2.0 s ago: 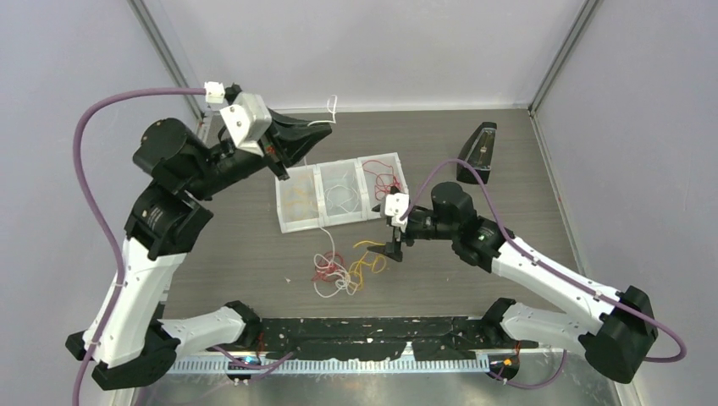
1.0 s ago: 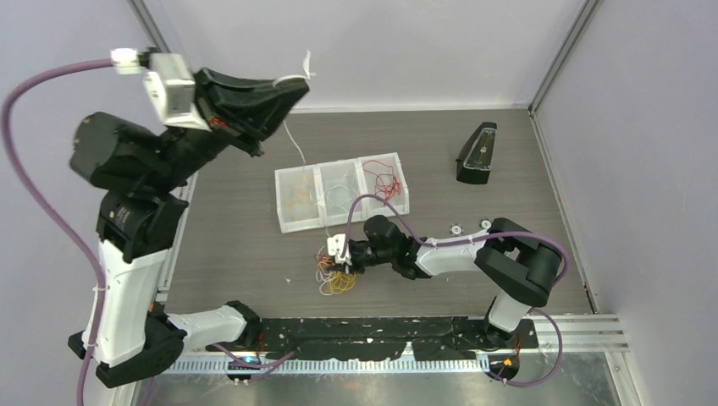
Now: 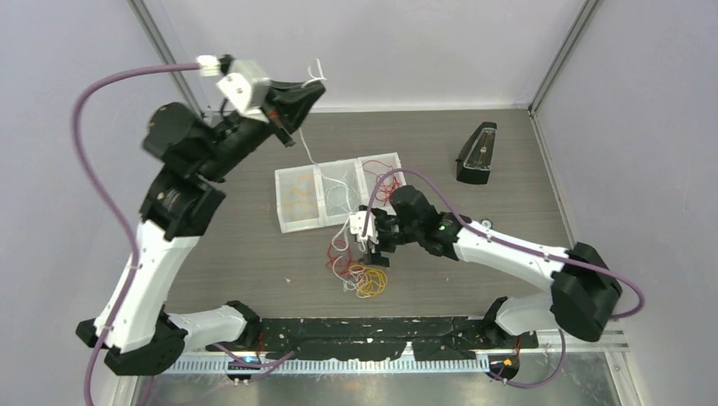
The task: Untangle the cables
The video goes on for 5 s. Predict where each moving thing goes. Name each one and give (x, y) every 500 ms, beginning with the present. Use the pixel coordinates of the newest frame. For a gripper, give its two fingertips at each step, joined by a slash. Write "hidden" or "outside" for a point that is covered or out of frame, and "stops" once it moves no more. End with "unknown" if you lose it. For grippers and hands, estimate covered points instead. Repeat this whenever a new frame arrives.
long white cable: (330, 185) (345, 174) (325, 124) (334, 130) (352, 139) (342, 137) (339, 164) (343, 188) stops
robot's left gripper: (322, 82)/(323, 83) (333, 73)/(334, 73) (307, 42)/(308, 43) (342, 79)/(342, 80) (347, 84)/(348, 84) (340, 68)/(341, 69) (344, 110)/(345, 111) (344, 170)/(345, 170) (346, 187)/(346, 187) (351, 168)/(352, 169) (352, 161)/(352, 161)
robot's right gripper: (359, 260)/(356, 229) (381, 268)/(382, 236) (384, 248)/(396, 226) (386, 239)/(399, 218) (392, 233)/(406, 214) (393, 233)/(407, 214) (393, 237)/(407, 218) (396, 239)/(411, 221) (397, 239)/(412, 221) stops

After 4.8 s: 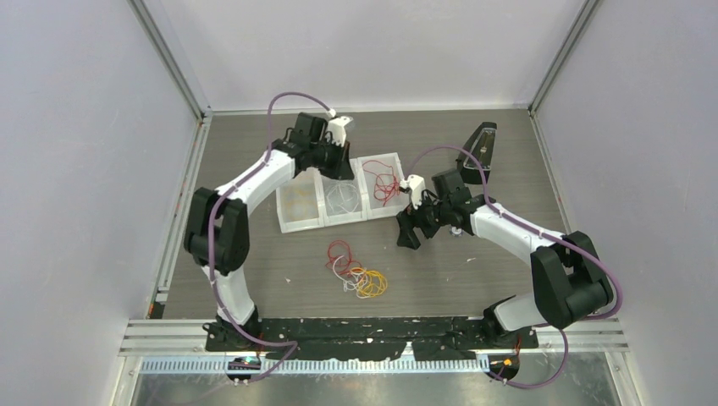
yellow cable: (370, 282) (370, 282) (370, 282) (370, 282) (370, 282) (370, 281) (372, 280) (371, 271) (384, 256) (419, 206) (422, 164)
short white cable: (350, 276) (350, 276) (350, 276) (350, 276) (350, 276) (350, 276) (352, 279) (351, 277) (353, 270) (350, 267) (335, 285)
robot's left gripper: (352, 176)/(353, 176) (343, 171)/(346, 172) (325, 146)/(351, 158) (319, 203)/(330, 228) (327, 238)/(327, 262) (332, 232)/(331, 255) (327, 235)/(333, 263) (347, 255)/(346, 283) (354, 262)/(354, 263) (323, 268)/(323, 269) (320, 272)/(320, 273)
robot's right gripper: (399, 243)/(414, 225) (405, 241)/(420, 222) (410, 241)/(425, 220) (400, 246)/(411, 226) (380, 275)/(383, 263) (398, 271)/(399, 257) (378, 281)/(379, 278) (379, 269)/(379, 268) (392, 250)/(392, 250) (438, 200)/(438, 199) (437, 161)/(437, 161)

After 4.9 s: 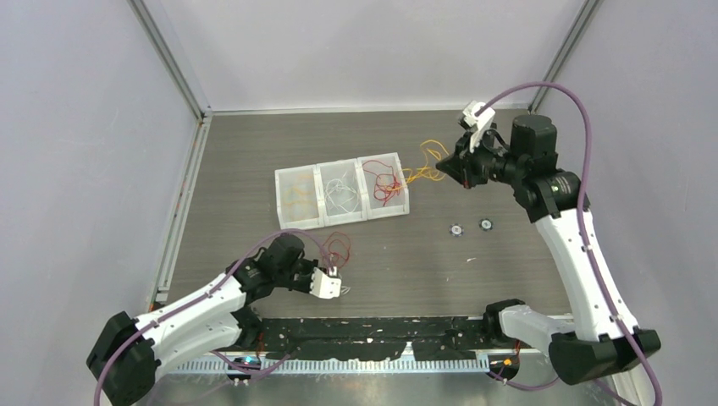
yellow cable: (424, 166) (408, 147) (389, 169) (383, 183) stops
red cable: (337, 250) (333, 255) (331, 256) (331, 256) (331, 256) (330, 257) (336, 255) (334, 226) (328, 189) stops
short white cable: (335, 285) (328, 285) (326, 284) (325, 284) (325, 284) (325, 284) (325, 285) (332, 275) (341, 263) stops
robot's left gripper: (319, 274)/(319, 274) (326, 233)/(333, 269) (287, 204)/(312, 228) (282, 210)/(307, 233) (325, 230)/(329, 259) (346, 229)/(340, 259) (348, 242)/(348, 242) (347, 178)/(348, 179) (326, 145)/(326, 145) (326, 146)/(327, 147) (319, 147)/(320, 147)
robot's right gripper: (438, 164)/(439, 164) (418, 143)/(419, 142) (394, 157)/(395, 156) (386, 190)/(393, 181) (405, 187)/(423, 168) (423, 205)/(444, 189) (424, 206)/(443, 189) (396, 223)/(412, 205) (376, 227)/(387, 205) (359, 217)/(372, 198) (381, 185)/(398, 170)

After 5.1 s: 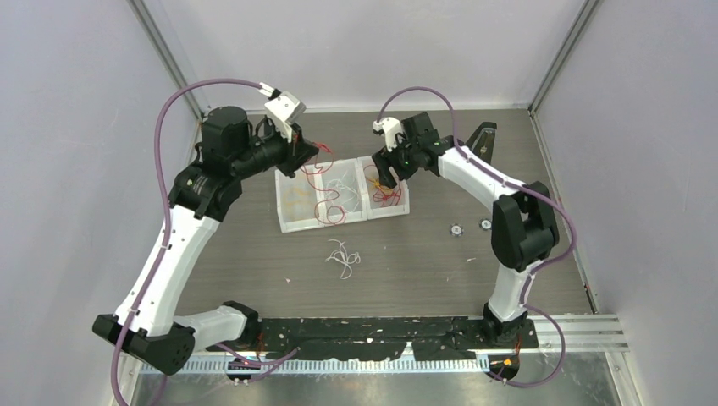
yellow cable: (384, 183) (384, 183) (384, 183) (384, 183) (385, 185) (385, 186) (384, 186) (383, 184) (379, 174) (356, 161) (302, 175)
red cable: (323, 185) (315, 184) (314, 188) (317, 186) (316, 185) (315, 186) (316, 186) (316, 186) (315, 185) (292, 177) (238, 167)
robot's left gripper: (317, 147)/(318, 147) (310, 149)/(311, 149) (310, 151)/(310, 151) (311, 151)/(311, 151) (311, 151)/(311, 151) (311, 151)/(312, 151) (312, 151)/(312, 151) (312, 151)/(313, 152) (311, 150)/(312, 150) (291, 141)/(292, 141) (211, 129)/(212, 128)
robot's right gripper: (381, 183)/(397, 169) (376, 180)/(391, 165) (382, 167)/(398, 150) (375, 189)/(389, 173) (374, 184)/(386, 172) (375, 186)/(385, 174) (377, 188)/(384, 179) (380, 187)/(381, 186) (380, 161)/(380, 160) (377, 148)/(378, 147) (308, 164)/(308, 164)

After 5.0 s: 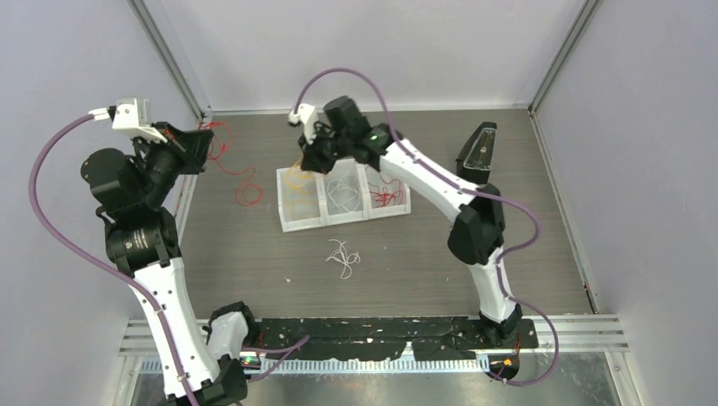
yellow cable: (297, 176) (296, 203) (301, 206) stops
red cable: (233, 166) (239, 171) (254, 161) (325, 136) (370, 144) (386, 172) (389, 186) stops
short white cable: (343, 259) (343, 259) (343, 259) (343, 259) (343, 259) (343, 259) (343, 259) (343, 259) (343, 259) (344, 259) (346, 226)
robot's left gripper: (209, 129)/(209, 129) (208, 132)/(208, 132) (216, 120)/(217, 119) (305, 93)/(306, 93) (373, 101)/(373, 101) (385, 140)/(385, 140) (388, 174)/(388, 175) (381, 163)/(393, 177) (309, 146)/(332, 167) (272, 197)/(299, 210) (279, 208)/(300, 218)
robot's right gripper: (303, 168)/(303, 167) (294, 201)/(300, 192) (293, 184)/(308, 161) (382, 150)/(404, 131) (422, 151)/(448, 136) (429, 153)/(456, 141) (430, 161)/(456, 150) (428, 159)/(453, 148) (389, 196)/(406, 177) (331, 272)/(340, 250) (336, 243)/(336, 243)

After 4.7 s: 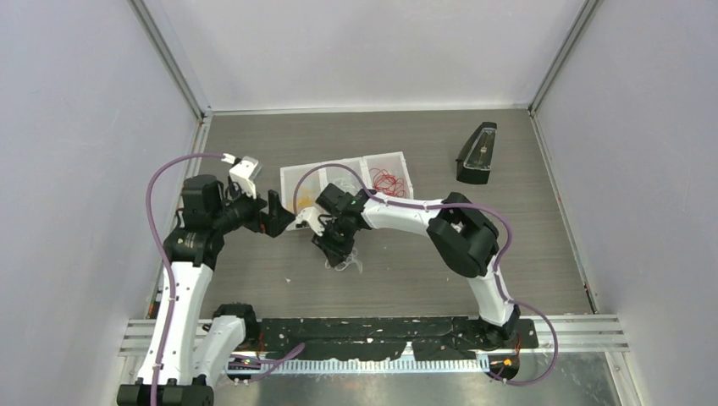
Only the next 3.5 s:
short white cable: (346, 259) (346, 195) (346, 168) (346, 192) stops
robot's left gripper: (269, 203)/(294, 215) (285, 208)/(304, 217) (281, 199)/(302, 206) (273, 194)/(296, 199) (267, 189)/(291, 194) (263, 183)/(291, 189) (254, 160)/(285, 167) (244, 149)/(276, 154)
robot's right gripper: (333, 264)/(334, 261) (343, 194)/(344, 193) (339, 159)/(340, 159) (339, 182)/(340, 182) (339, 192)/(341, 190) (334, 186)/(344, 179) (332, 169)/(355, 152) (427, 133)/(459, 120)

